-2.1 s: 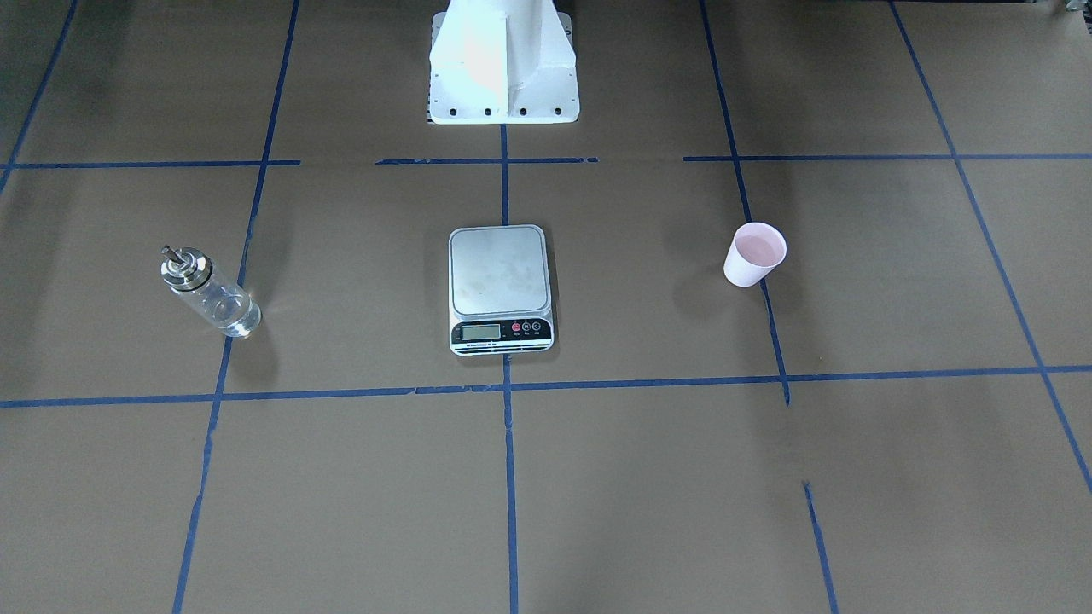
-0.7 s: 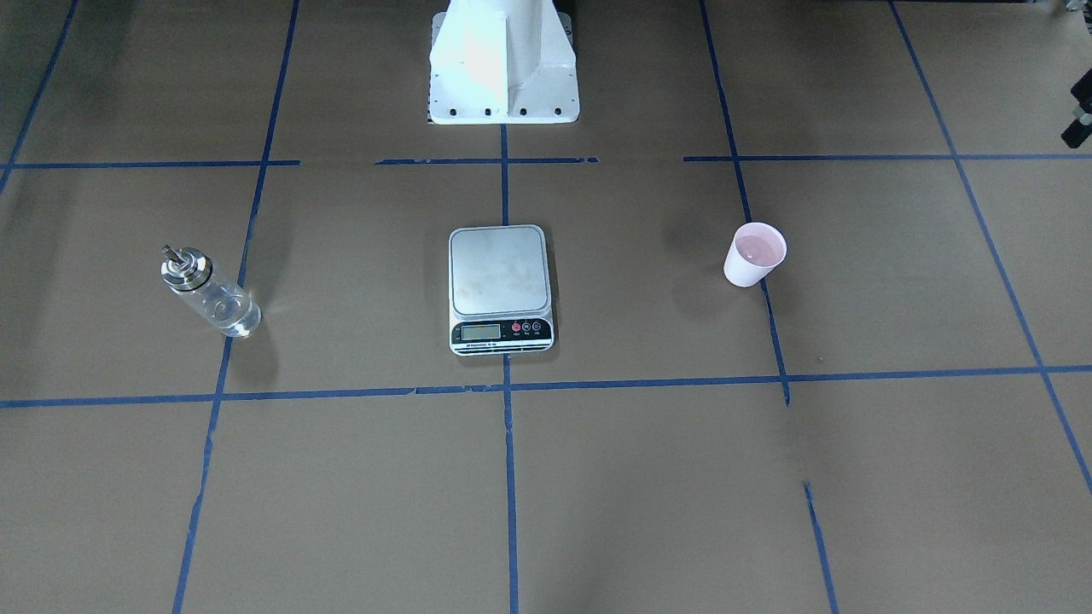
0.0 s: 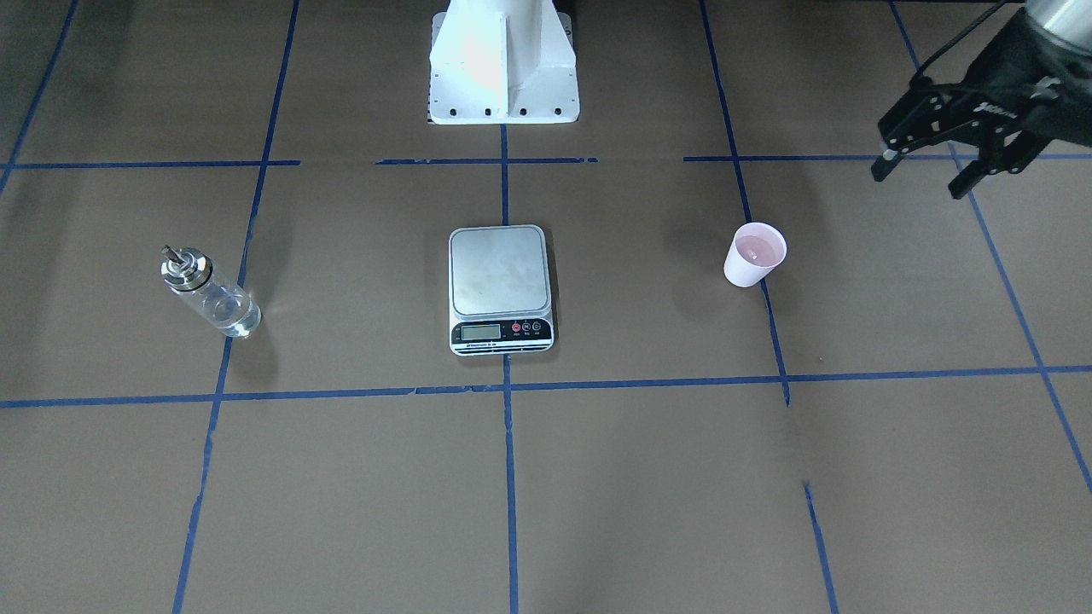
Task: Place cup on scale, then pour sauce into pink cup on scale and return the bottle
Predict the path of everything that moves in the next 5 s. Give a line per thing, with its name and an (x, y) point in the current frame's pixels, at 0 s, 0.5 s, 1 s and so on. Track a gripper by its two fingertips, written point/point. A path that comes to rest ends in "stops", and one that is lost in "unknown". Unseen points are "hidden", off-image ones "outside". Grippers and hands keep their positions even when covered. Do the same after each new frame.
pink cup: (754, 254) (754, 254) (754, 254) (754, 254) (753, 253) (750, 251) (739, 245) (692, 222) (612, 225) (533, 236) (522, 244)
robot's left gripper: (952, 195)/(879, 179) (847, 220)/(786, 225) (842, 229)/(788, 238) (816, 237)/(766, 247) (797, 242)/(749, 251) (778, 250)/(760, 254) (765, 241)/(763, 242) (723, 216)/(722, 216) (624, 223)/(622, 224) (550, 229)/(549, 229) (523, 239)/(521, 240)

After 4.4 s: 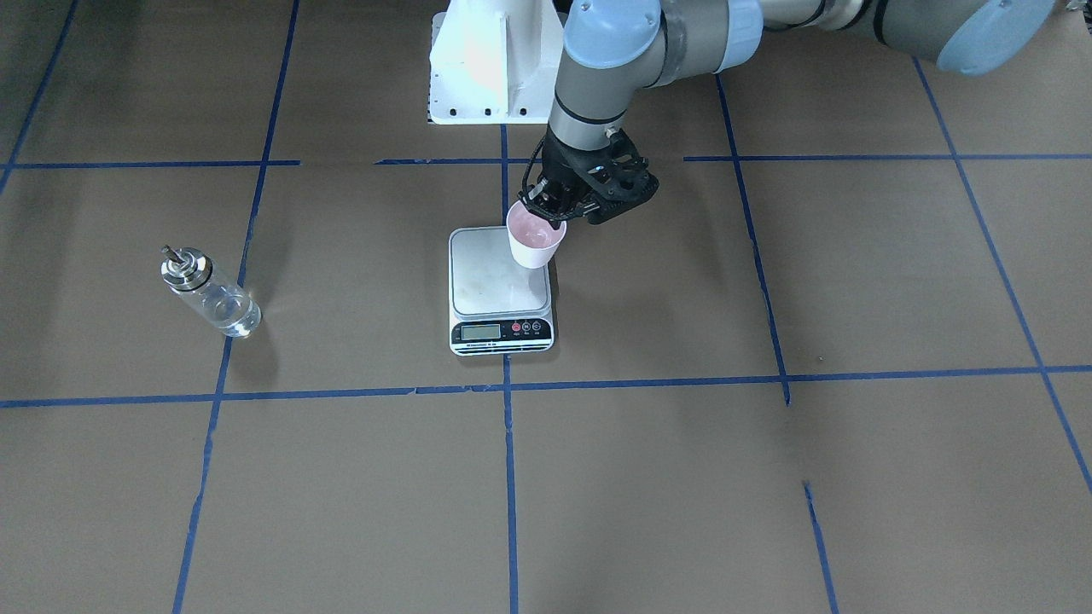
pink cup: (534, 235) (524, 243) (513, 251) stops
robot's left gripper: (556, 227)/(555, 228) (524, 238)/(523, 239) (526, 247)/(521, 249) (532, 226)/(500, 241) (571, 180)/(514, 198) (651, 153)/(589, 165) (802, 166)/(731, 173) (995, 180)/(909, 180) outside/(1009, 180) outside/(1040, 198) outside/(1053, 209)
robot's right gripper: outside outside outside outside outside outside (116, 131)/(44, 135) (213, 174)/(147, 176) (232, 226)/(168, 231) (241, 245)/(178, 252) (248, 262)/(185, 273)

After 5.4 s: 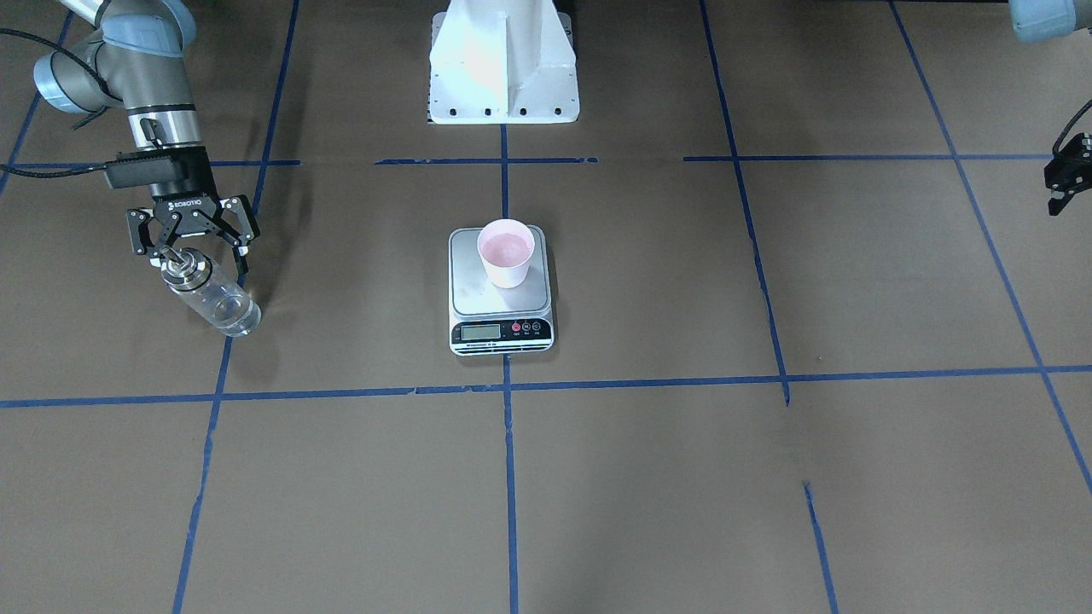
clear bottle with metal spout: (213, 295) (213, 295) (213, 295) (213, 295) (213, 295) (213, 295) (208, 295) (201, 295) (193, 295) (219, 285) (238, 273)
robot's left gripper: outside/(1057, 210) outside/(1061, 209) outside/(1065, 209) outside/(1070, 208) outside/(1074, 208) outside/(1081, 207) outside/(1083, 207) outside/(1083, 208) outside/(1085, 209) outside/(1089, 208) outside
robot's right gripper: (242, 275)/(177, 284) (248, 281)/(181, 290) (249, 285)/(183, 293) (253, 296)/(188, 303) (253, 299)/(188, 306) (252, 301)/(187, 309) (258, 306)/(192, 313) (246, 314)/(193, 320) (229, 317)/(177, 325) (256, 310)/(197, 317) (270, 306)/(205, 311)

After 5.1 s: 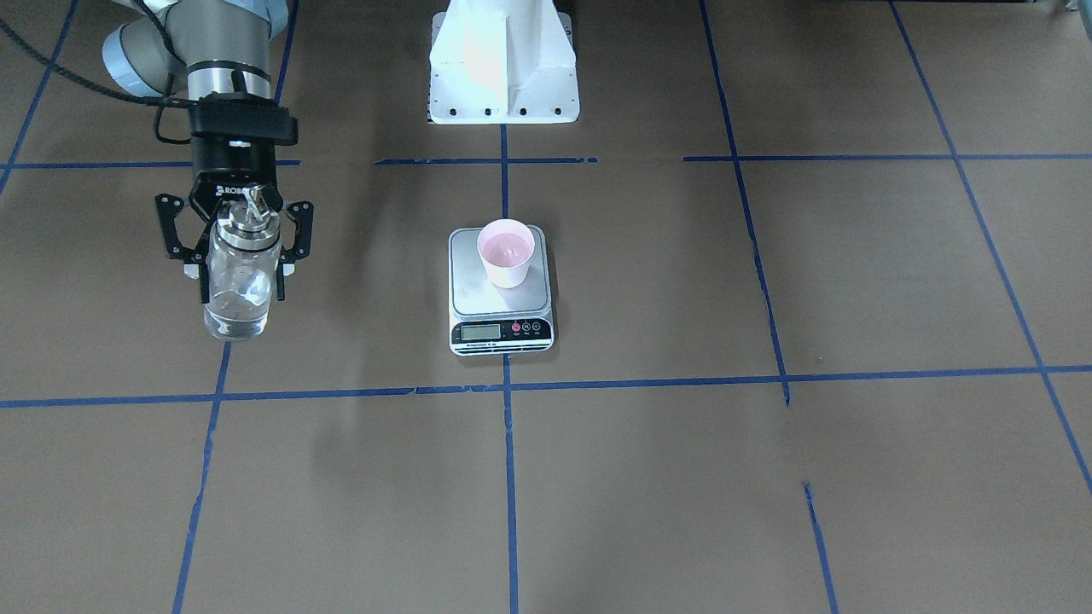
clear bottle with metal spout: (242, 269) (308, 240) (351, 236) (369, 239) (376, 243) (381, 247) (390, 250) (386, 246) (382, 242) stops
robot's right gripper: (277, 303)/(212, 305) (334, 269)/(281, 258) (363, 264)/(326, 245) (381, 273)/(354, 252) (378, 277)/(358, 254) (379, 277)/(367, 252) (384, 282)/(381, 258) (377, 278)/(382, 253) (369, 273)/(381, 247) (365, 265)/(383, 238) (365, 260)/(379, 232)

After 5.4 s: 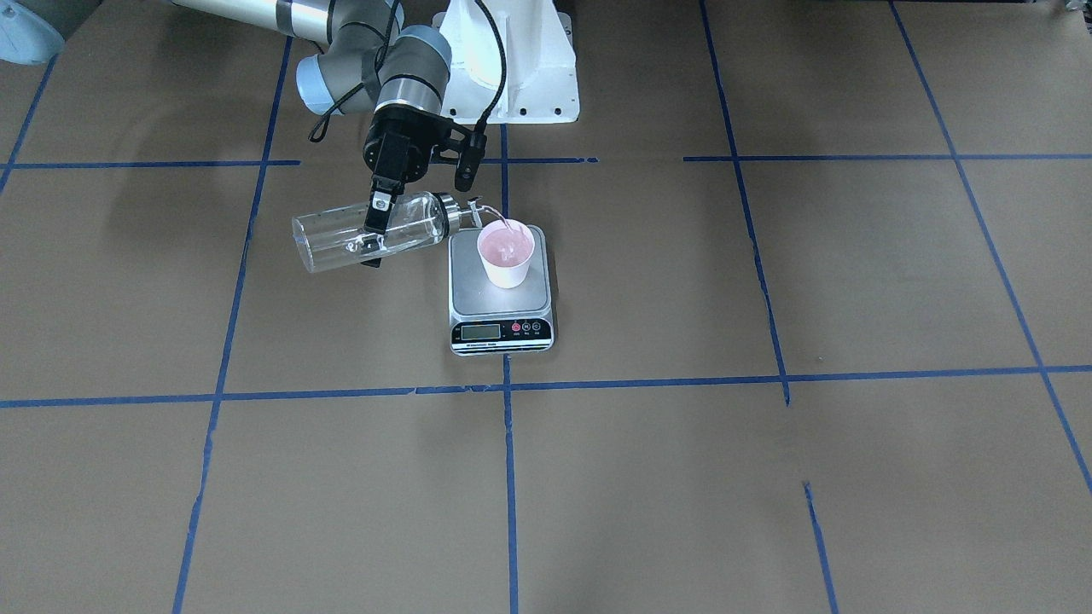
clear bottle with metal spout: (379, 232) (383, 237) (372, 230) (359, 223) (328, 228) (269, 252) (218, 273) (207, 281) (196, 289) stops
robot's right gripper: (370, 264)/(374, 235) (378, 271)/(372, 243) (388, 276)/(372, 251) (398, 263)/(361, 244) (361, 249)/(306, 242) (293, 287)/(236, 287) (248, 302)/(192, 300) (228, 309)/(179, 304) (223, 318)/(178, 311) (216, 324)/(170, 316) (218, 327)/(172, 319)

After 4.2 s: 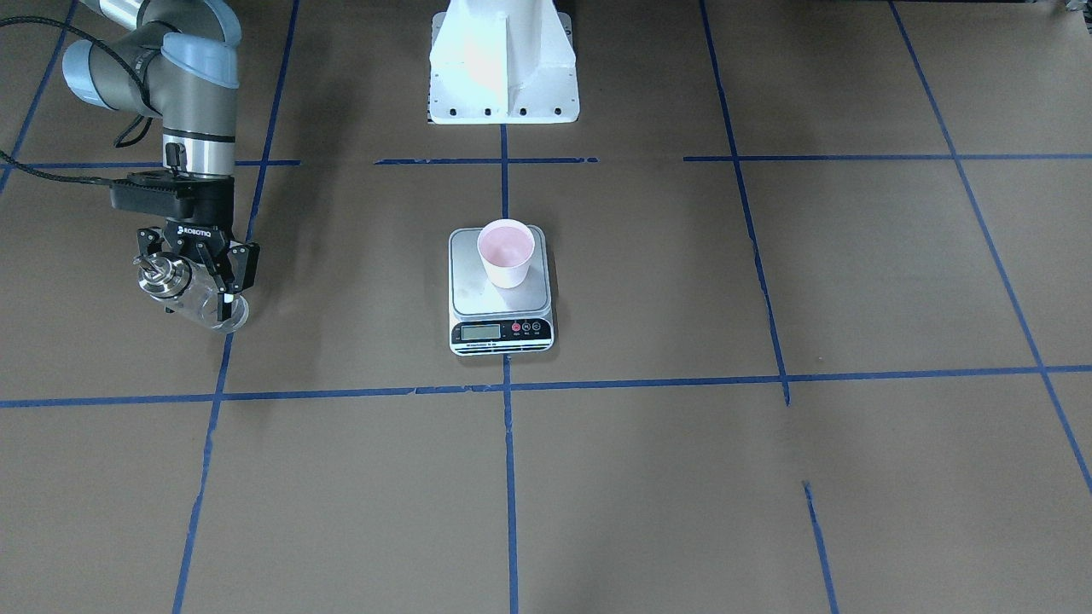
robot's right gripper: (222, 320)/(177, 312) (215, 327)/(169, 319) (219, 327)/(174, 319) (224, 325)/(179, 317) (223, 328)/(179, 319) (227, 325)/(174, 315) (233, 321)/(170, 309) (247, 300)/(186, 289) (256, 236)/(195, 219) (255, 161)/(191, 143) (165, 110)/(82, 96)

